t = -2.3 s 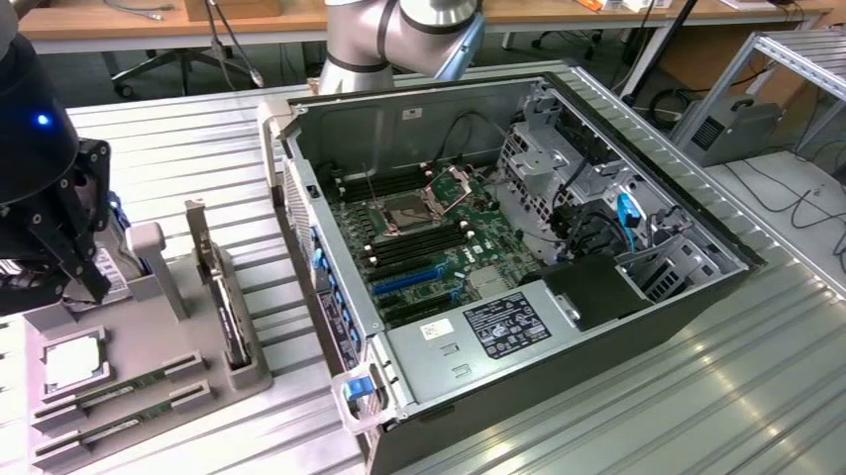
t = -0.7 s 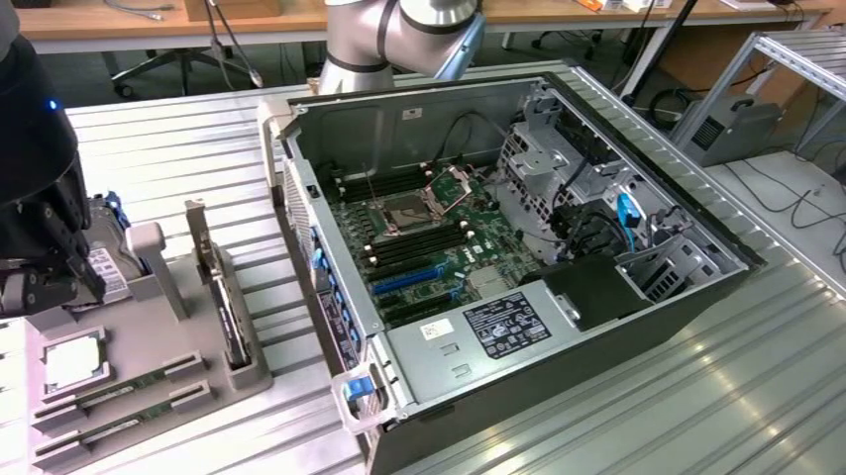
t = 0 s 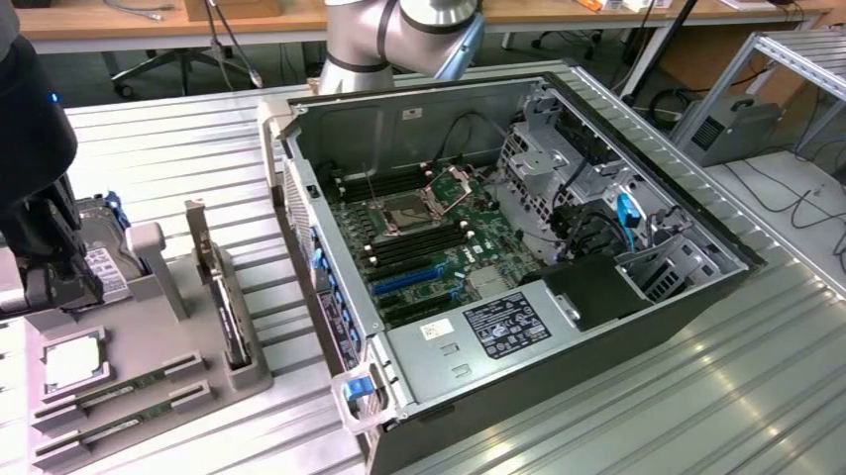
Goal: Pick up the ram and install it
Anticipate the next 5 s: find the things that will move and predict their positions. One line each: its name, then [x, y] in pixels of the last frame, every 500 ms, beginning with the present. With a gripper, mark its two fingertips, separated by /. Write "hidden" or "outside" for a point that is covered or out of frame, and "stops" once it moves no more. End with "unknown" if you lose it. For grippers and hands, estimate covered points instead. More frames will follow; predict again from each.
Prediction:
gripper: [84, 299]/[84, 300] [84, 299]/[84, 300] [84, 299]/[84, 300] [84, 299]/[84, 300] [83, 288]/[84, 312] [81, 272]/[84, 326] [85, 280]/[87, 333] [78, 290]/[80, 344] [82, 298]/[85, 351] [88, 306]/[91, 358] [93, 314]/[97, 366]

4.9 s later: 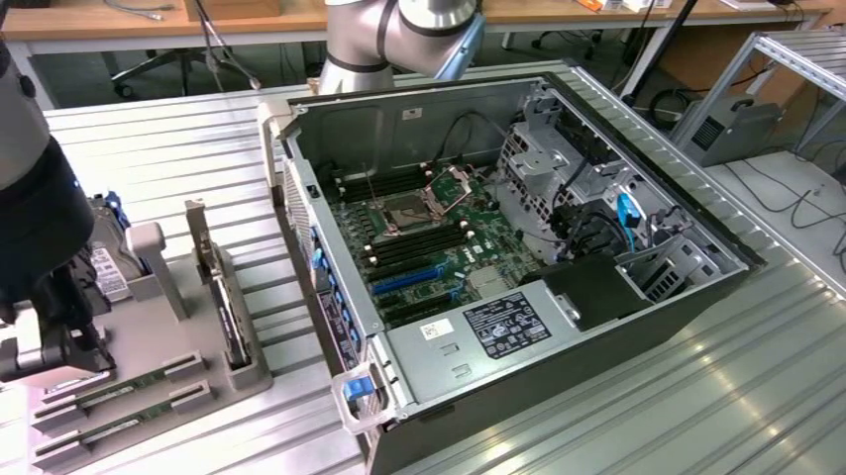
gripper: [93, 312]/[96, 364] [98, 320]/[101, 371] [103, 326]/[106, 376] [107, 332]/[111, 382] [112, 343]/[116, 393] [116, 352]/[120, 402] [120, 359]/[124, 408] [124, 365]/[129, 414] [128, 371]/[133, 419] [132, 376]/[137, 423] [136, 380]/[141, 427]

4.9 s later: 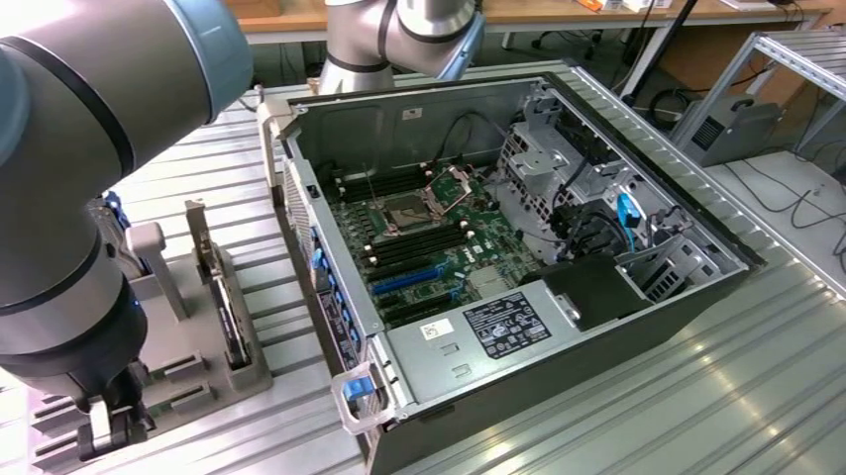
gripper: [135, 379]/[140, 426] [137, 383]/[143, 430] [139, 388]/[144, 434] [141, 391]/[147, 436] [141, 391]/[147, 436] [143, 391]/[148, 436] stops

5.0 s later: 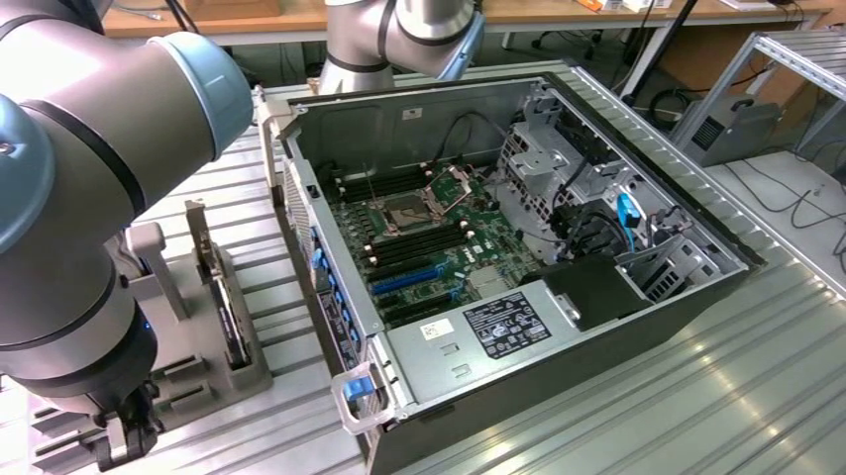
green RAM stick: [122, 426] [122, 426] [121, 426] [121, 425] [118, 422] [114, 416] [109, 410] [105, 403] [100, 397] [96, 390] [91, 383]
gripper: [146, 395]/[151, 432] [148, 400]/[152, 429] [149, 395]/[152, 425] [148, 396]/[151, 425] [146, 400]/[149, 422] [147, 409]/[147, 413] [145, 407]/[146, 411] [135, 397]/[136, 401] [127, 389]/[128, 393] [120, 383]/[121, 387] [112, 373]/[112, 377]

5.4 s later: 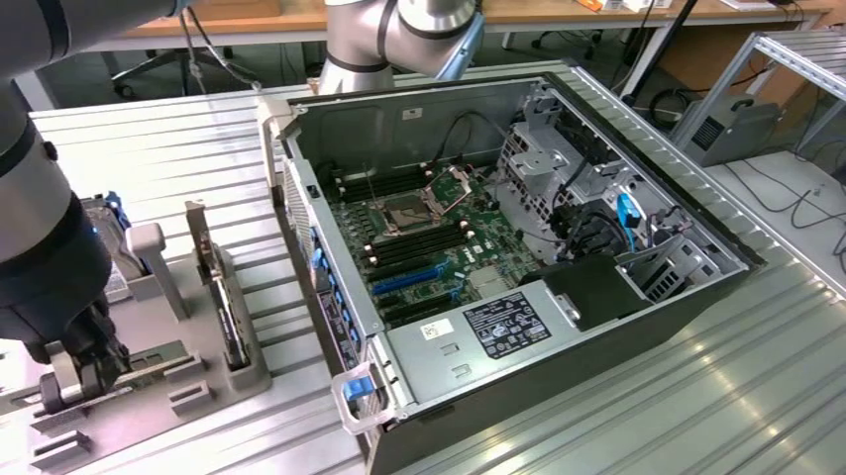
green RAM stick: [87, 377] [93, 364] [100, 351] [106, 338] [112, 332] [120, 327] [133, 321] [161, 308] [191, 293] [221, 278] [246, 267]
gripper: [112, 367]/[113, 371] [122, 357]/[123, 361] [128, 345]/[129, 349] [135, 329]/[136, 334] [146, 318]/[147, 322] [151, 320]/[152, 324] [162, 311]/[163, 315] [187, 295]/[188, 299] [213, 280]/[215, 284] [246, 265]/[247, 269] [278, 254]/[280, 257]

